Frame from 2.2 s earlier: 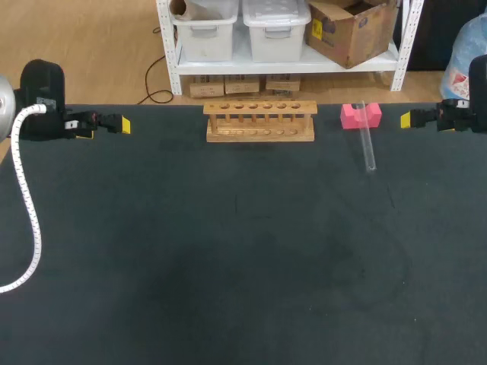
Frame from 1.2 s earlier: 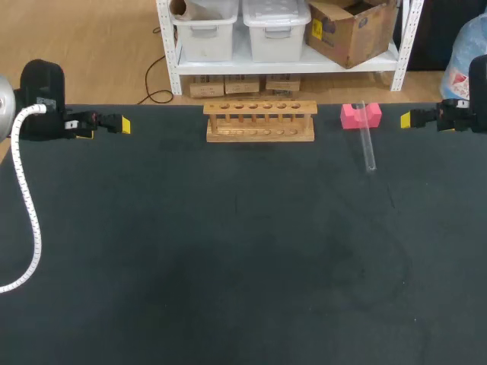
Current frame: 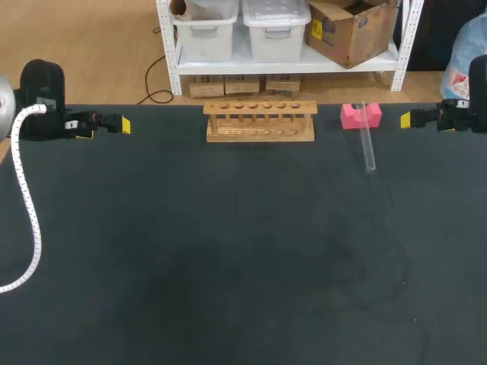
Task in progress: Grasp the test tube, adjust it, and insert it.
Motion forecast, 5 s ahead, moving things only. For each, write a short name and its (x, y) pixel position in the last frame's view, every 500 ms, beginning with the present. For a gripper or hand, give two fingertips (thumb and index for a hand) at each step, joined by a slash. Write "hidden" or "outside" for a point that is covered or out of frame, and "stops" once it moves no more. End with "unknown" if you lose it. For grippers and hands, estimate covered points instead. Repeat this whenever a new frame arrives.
robot's left gripper: (92, 132)/(126, 128) (95, 127)/(129, 126) (95, 109)/(124, 125) (95, 84)/(114, 110) (109, 72)/(119, 99) (135, 70)/(136, 95) (145, 71)/(142, 95) stops
robot's right gripper: (404, 124)/(439, 126) (404, 124)/(439, 126) (404, 124)/(439, 126) (404, 124)/(439, 126) (404, 124)/(439, 126) (404, 124)/(439, 126) (404, 124)/(439, 126) (404, 120)/(439, 120) (378, 107)/(415, 105) (352, 105)/(391, 100) (348, 104)/(390, 98)

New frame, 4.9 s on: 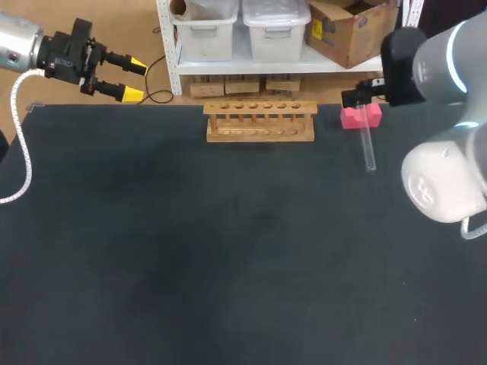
clear test tube: (366, 138) (366, 138) (366, 138) (366, 138) (366, 138) (366, 137) (366, 136) (368, 136) (374, 128) (378, 121) (374, 117)
robot's right gripper: (346, 103)/(387, 98) (361, 109)/(404, 103) (357, 125)/(398, 117) (349, 134)/(389, 127) (348, 136)/(386, 129) (355, 135)/(378, 131) (362, 133)/(371, 132) (363, 133)/(372, 132) (369, 125)/(378, 125) (379, 117)/(389, 117) (377, 108)/(387, 107)

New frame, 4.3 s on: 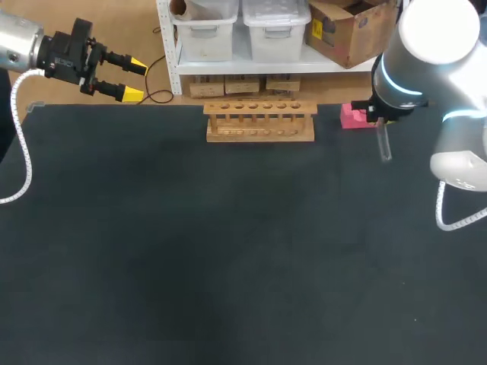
clear test tube: (380, 123) (376, 119) (371, 115) (362, 112) (337, 114) (312, 117) (295, 123) (290, 127) (290, 132) (289, 137) (291, 134)
robot's right gripper: (377, 121)/(387, 121) (379, 112)/(390, 111) (372, 105)/(383, 104) (358, 106)/(369, 105) (330, 109)/(340, 108) (305, 112)/(315, 111) (291, 120)/(300, 119) (286, 123)/(295, 122) (285, 128)/(294, 127) stops

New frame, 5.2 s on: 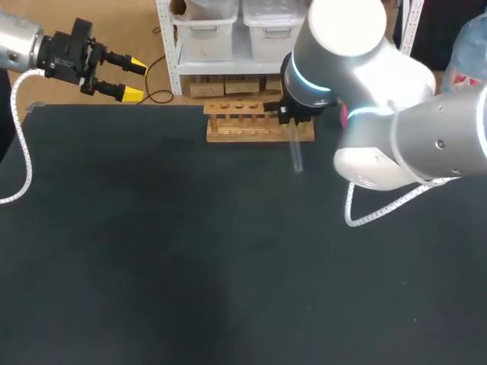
clear test tube: (293, 130) (309, 125) (325, 120) (342, 115) (343, 114) (343, 113) (344, 112) (344, 111) (344, 111) (343, 111) (332, 109)
human hand: outside outside outside outside outside (286, 23)/(309, 37) (303, 45)/(328, 55) (314, 58)/(339, 66) outside outside outside
robot's right gripper: (287, 123)/(297, 122) (300, 115)/(310, 115) (322, 106)/(332, 106) (338, 105)/(348, 105) (340, 105)/(351, 105) (340, 105)/(351, 105) (340, 106)/(351, 106) (340, 106)/(350, 106) (340, 106)/(350, 105) (340, 106)/(350, 105) (327, 104)/(338, 103)

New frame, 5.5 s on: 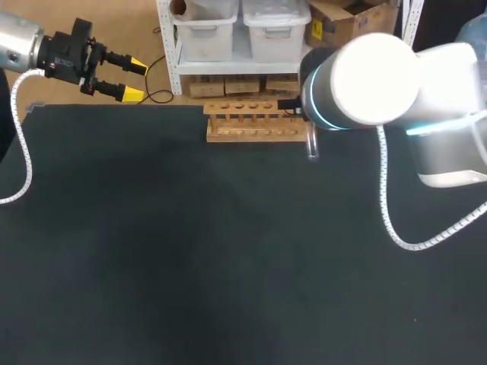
clear test tube: (309, 113) (296, 118) (290, 125) (286, 132) (287, 133) (293, 127) (314, 110) (342, 99) (354, 94) (359, 90) (359, 90)
robot's right gripper: (304, 108)/(314, 108) (290, 113)/(300, 113) (284, 120)/(293, 119) (281, 124)/(291, 123) (282, 126)/(292, 125) (286, 120)/(296, 119) (310, 104)/(320, 103) (342, 93)/(353, 93) (354, 88)/(365, 89) (356, 86)/(367, 86) (356, 86)/(367, 86)

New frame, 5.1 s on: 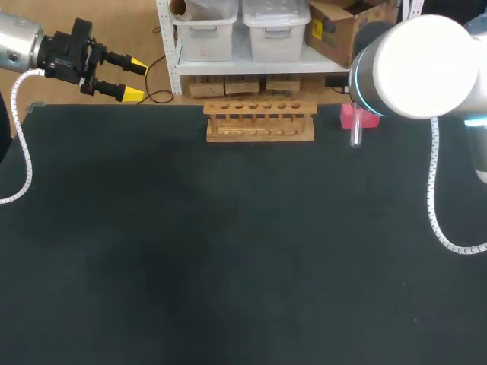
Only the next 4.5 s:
clear test tube: (359, 90) (352, 78) (326, 62) (304, 46) (295, 46) (293, 51) (291, 58) (290, 62) (287, 72) (283, 84)
robot's right gripper: (356, 86)/(367, 86) (346, 75)/(357, 75) (321, 57)/(331, 58) (301, 42)/(311, 44) (292, 41)/(302, 42) (291, 48)/(300, 49) (288, 54)/(298, 55) (289, 58)/(299, 59) (286, 67)/(296, 68) (282, 81)/(291, 81)

